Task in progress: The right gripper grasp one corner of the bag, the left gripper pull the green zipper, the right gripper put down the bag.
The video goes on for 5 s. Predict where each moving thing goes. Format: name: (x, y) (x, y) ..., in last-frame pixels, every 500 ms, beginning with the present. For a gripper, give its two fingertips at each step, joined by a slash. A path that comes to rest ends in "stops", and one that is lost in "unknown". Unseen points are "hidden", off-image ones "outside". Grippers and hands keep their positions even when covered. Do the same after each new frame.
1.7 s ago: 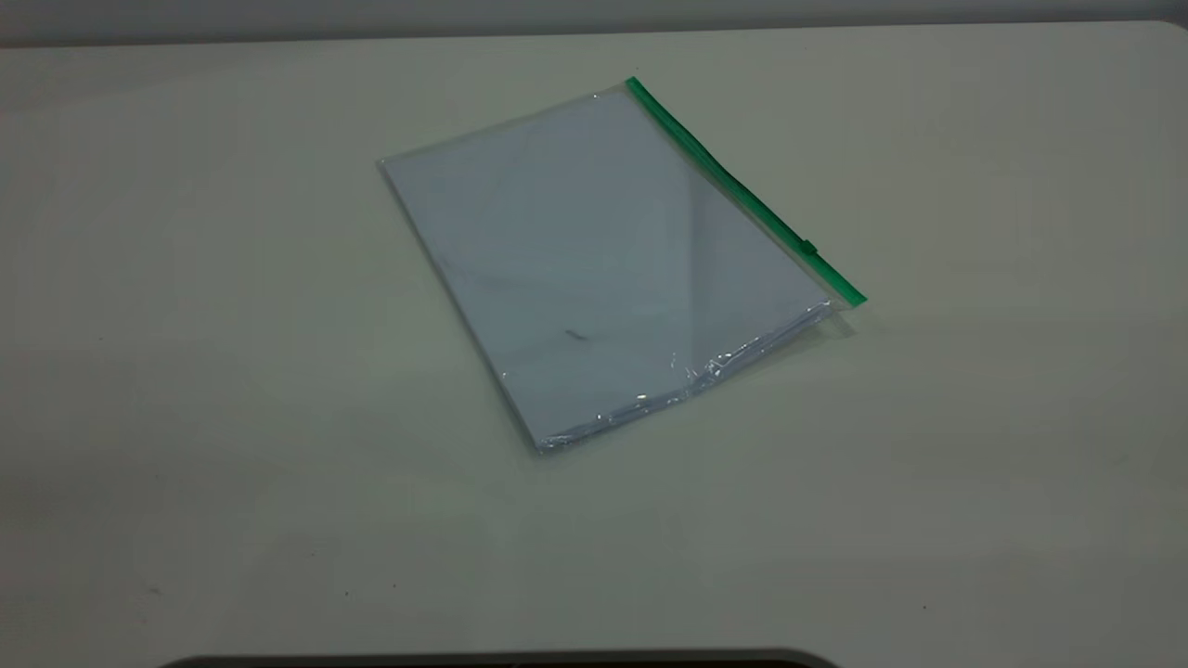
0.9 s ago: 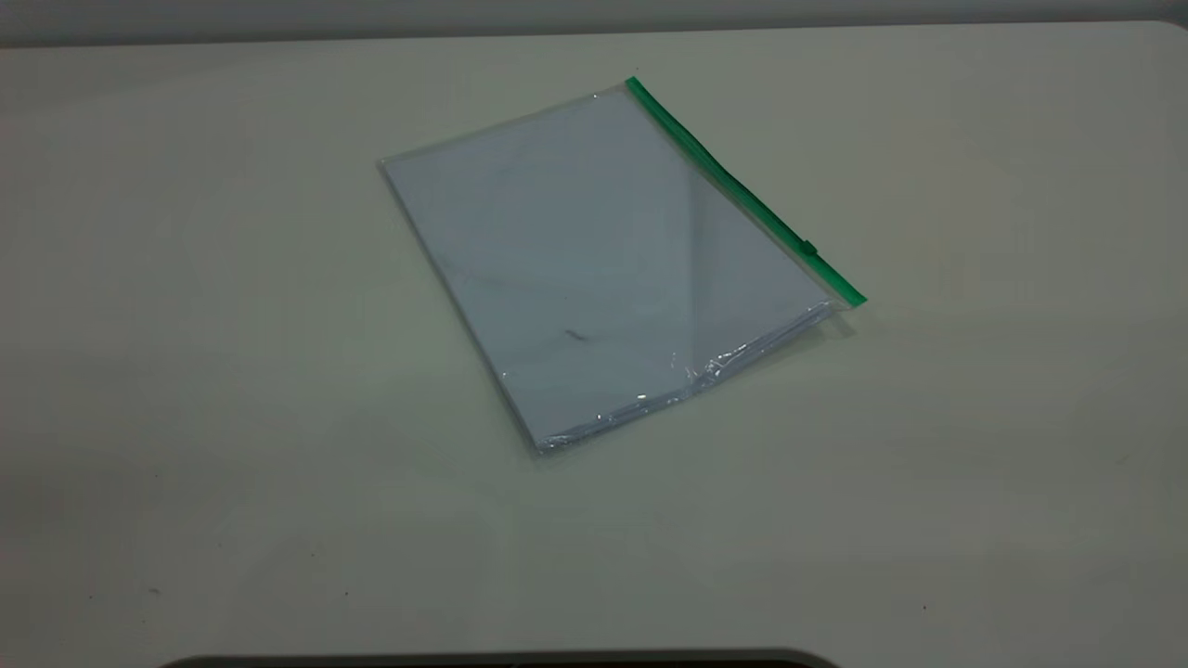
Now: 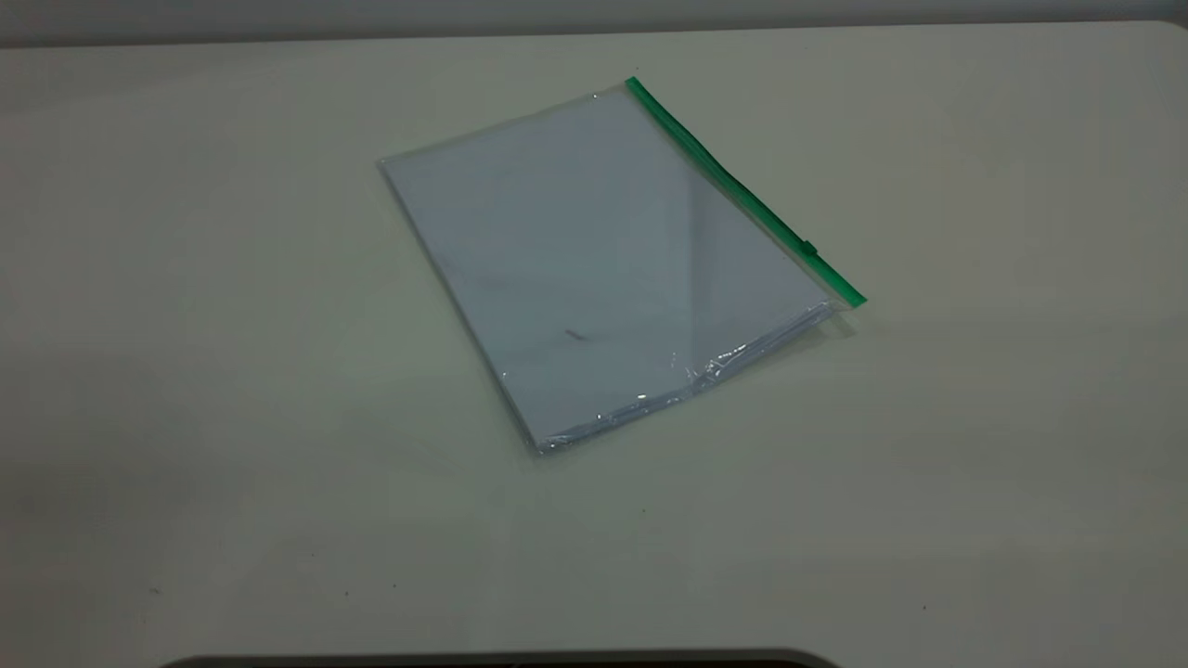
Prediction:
clear document bag with green zipper: (607, 260) (607, 260) (607, 260) (607, 260) (607, 260) (607, 260) (607, 260) (602, 258) (681, 256) (646, 241) (605, 228)
robot's right gripper: outside outside outside (1015, 158)/(1089, 174) (861, 250)/(912, 270) (815, 287)/(856, 313) (772, 292)/(806, 316) (765, 296)/(767, 297) (885, 211)/(888, 211) (772, 94)/(774, 93) (748, 103)/(750, 102)

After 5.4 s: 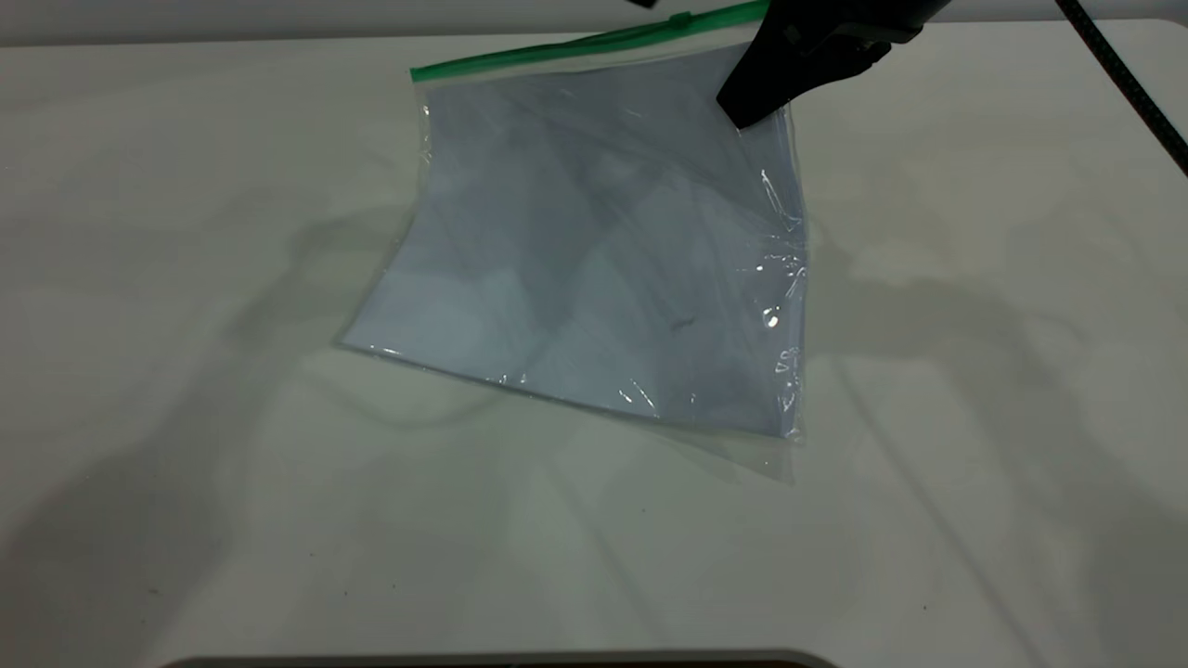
clear document bag with green zipper: (603, 228) (603, 228) (603, 228) (609, 222) (640, 214) (678, 206) (698, 197) (694, 189) (689, 189) (677, 231) (665, 274)
robot's left gripper: outside outside/(699, 21) (699, 5)/(708, 20) (698, 10)/(700, 13) outside (618, 35)/(620, 38) (556, 61)/(558, 64) (474, 116)/(476, 119) (425, 131)/(428, 134) (413, 119)/(417, 124) outside
robot's right gripper: (747, 104)/(749, 103) (746, 106)/(748, 105) (745, 107)/(748, 106) (753, 98)/(755, 97) (759, 34)/(762, 33) outside outside outside outside outside (738, 0)/outside

